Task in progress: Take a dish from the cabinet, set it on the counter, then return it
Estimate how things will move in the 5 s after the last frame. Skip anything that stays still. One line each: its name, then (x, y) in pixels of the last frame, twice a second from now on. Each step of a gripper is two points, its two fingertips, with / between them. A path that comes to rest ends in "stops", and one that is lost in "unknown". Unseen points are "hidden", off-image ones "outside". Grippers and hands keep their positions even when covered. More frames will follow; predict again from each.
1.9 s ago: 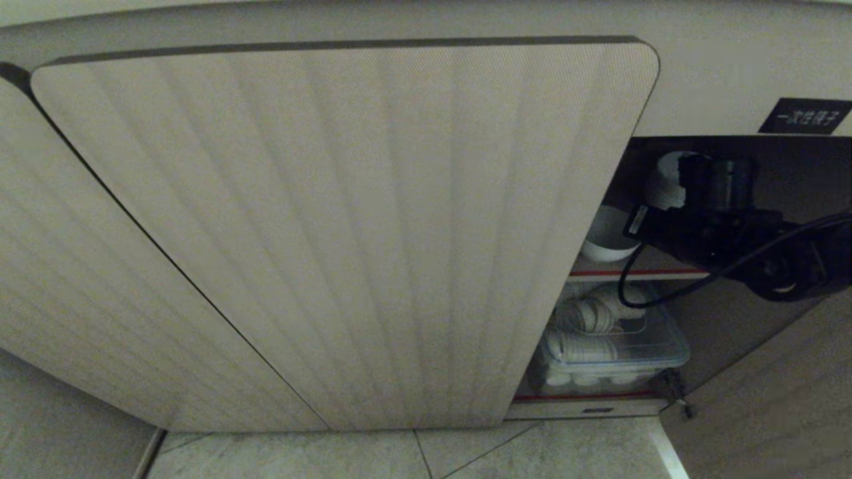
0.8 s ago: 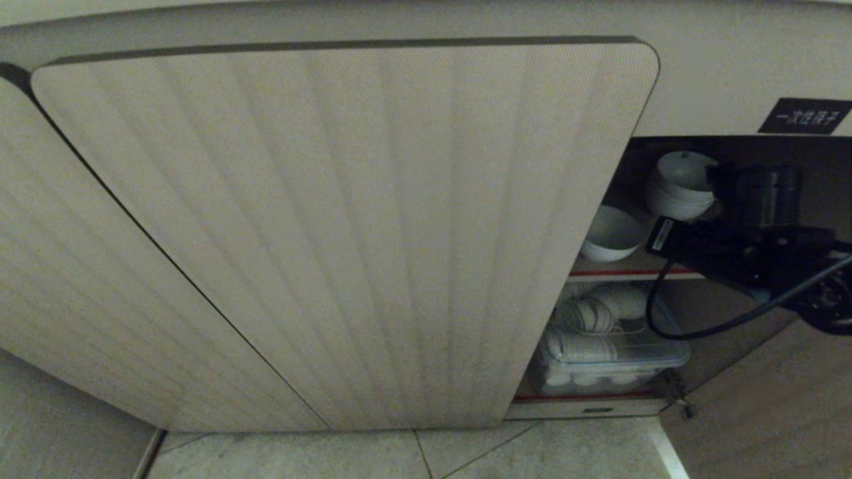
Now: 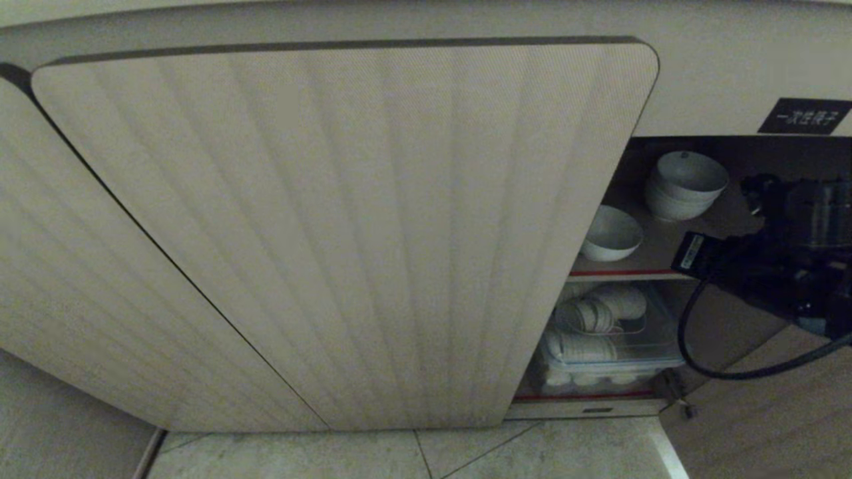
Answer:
robot's right gripper: (685, 250)/(687, 251) (700, 260)/(703, 261) (711, 268)/(714, 269) (717, 283)/(719, 283) (734, 295)/(737, 295) (751, 315)/(754, 316) (762, 343)/(765, 344) (776, 382)/(779, 383) (804, 442)/(807, 442) outside outside

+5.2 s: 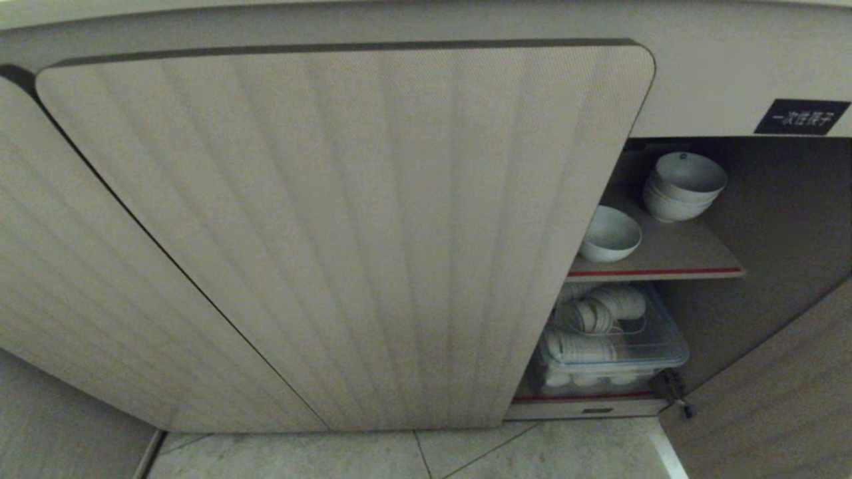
ribbed beige cabinet door: (785, 412) (785, 412) (785, 412) (785, 412) (785, 410) (781, 392) (774, 342) (767, 293) (764, 276) stops

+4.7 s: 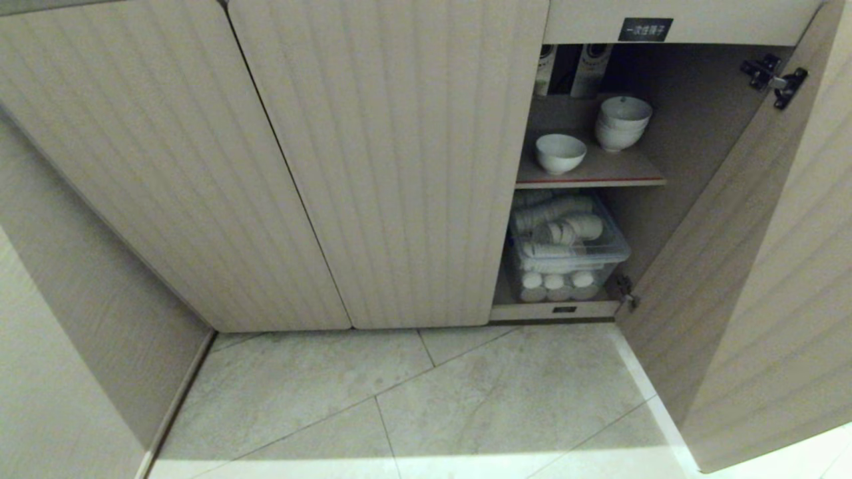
ribbed beige cabinet door: (764, 275) (764, 275) (755, 271) (738, 259) (724, 250) stops

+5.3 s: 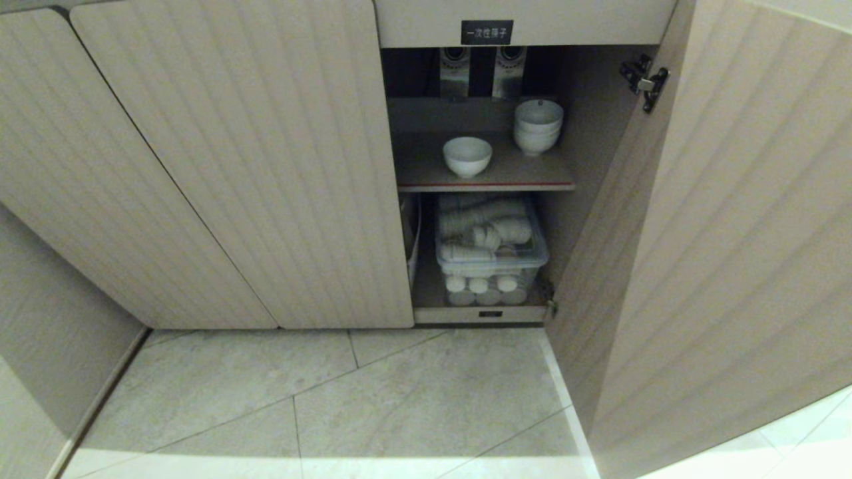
robot's right gripper: outside outside outside outside outside outside outside outside outside outside (833, 310)/(834, 309)

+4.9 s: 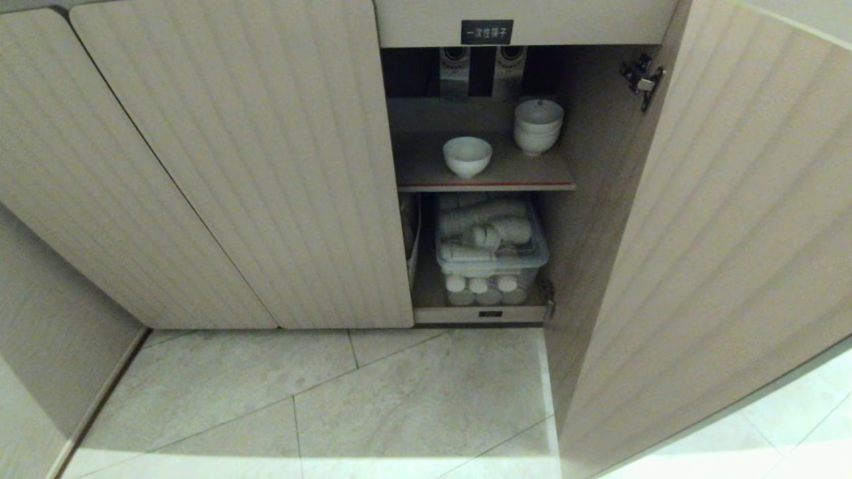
ribbed beige cabinet door: (708, 238) (705, 233) (700, 228) (688, 218) (650, 211) (601, 203) (558, 193) (537, 178) (522, 165) (517, 156) (513, 151)
robot's right gripper: (838, 313)/(839, 313) (803, 288)/(805, 288) (770, 262)/(772, 262) (725, 241)/(726, 241) (671, 202)/(672, 203) (623, 174)/(624, 175) (597, 155)/(598, 155) (571, 141)/(573, 142) (549, 129)/(550, 129) (549, 117)/(550, 117) (548, 115)/(549, 115)

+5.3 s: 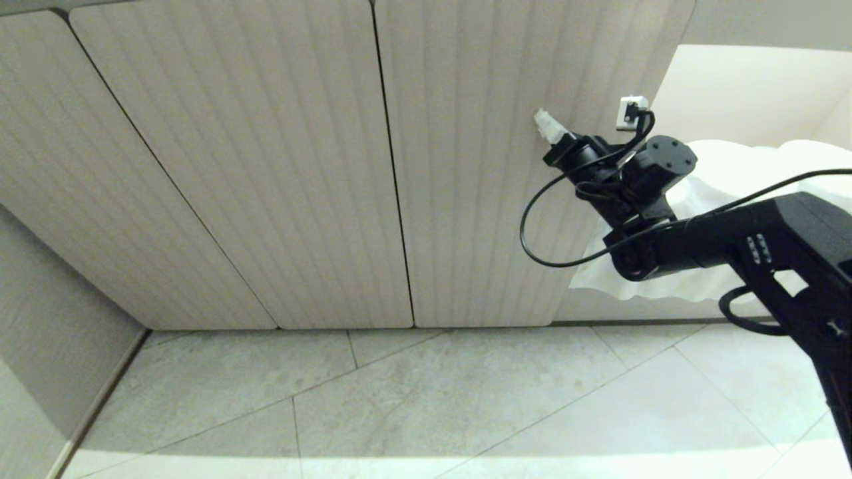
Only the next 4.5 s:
robot's right gripper: (549, 117)/(550, 118) (552, 125)/(553, 126) (555, 118)/(556, 118) (576, 132)/(577, 133) (638, 157)/(639, 157) (789, 227)/(790, 227) outside outside outside outside

